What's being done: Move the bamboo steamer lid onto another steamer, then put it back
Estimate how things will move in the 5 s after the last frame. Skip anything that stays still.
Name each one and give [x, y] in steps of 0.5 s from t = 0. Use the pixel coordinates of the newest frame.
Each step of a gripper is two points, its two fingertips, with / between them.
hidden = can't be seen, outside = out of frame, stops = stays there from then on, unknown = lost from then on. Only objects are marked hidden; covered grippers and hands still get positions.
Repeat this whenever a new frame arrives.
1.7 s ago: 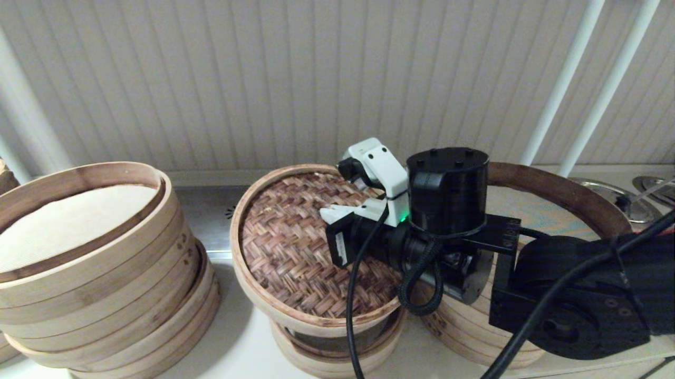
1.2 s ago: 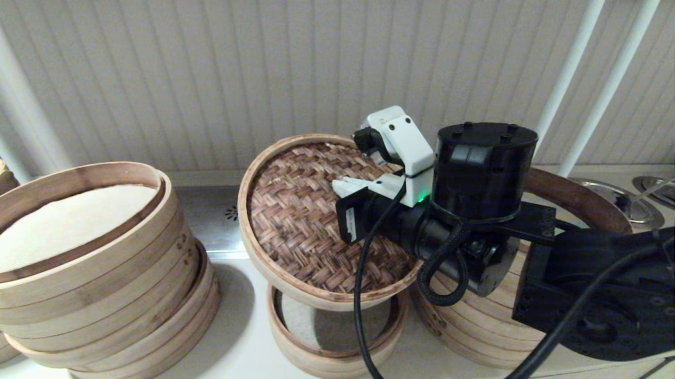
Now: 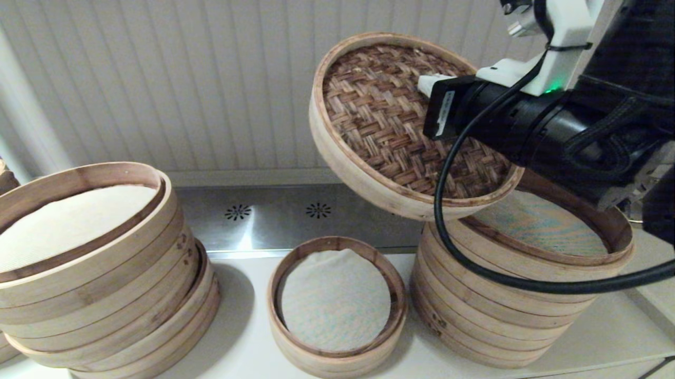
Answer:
woven bamboo steamer lid: [416, 126] [461, 133] [507, 139] [533, 159] [539, 178] [539, 190] [540, 196] [541, 197] [543, 194] [544, 197] [547, 200]
robot's right gripper: [426, 89]/[428, 88] [488, 72]/[490, 72] [514, 96]/[516, 95] [528, 126]/[530, 125] [530, 144]/[532, 144] [526, 156]/[528, 155] [527, 165]/[529, 164] [531, 164]/[533, 164] [533, 159]/[535, 159] [535, 163]/[537, 162] [540, 168]/[543, 167]

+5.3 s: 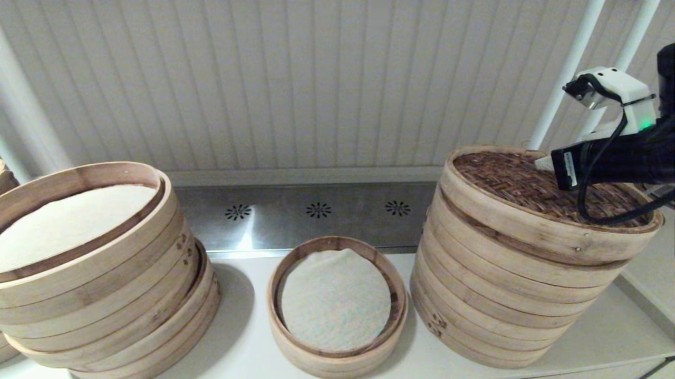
robot's right gripper: [543, 167]/[545, 167] [541, 169]/[544, 168] [534, 175]/[536, 174] [533, 174]/[535, 174] [521, 173]/[549, 163] [537, 152]/[589, 136] [600, 134]/[670, 110] [662, 144]/outside [634, 304]/outside outside outside

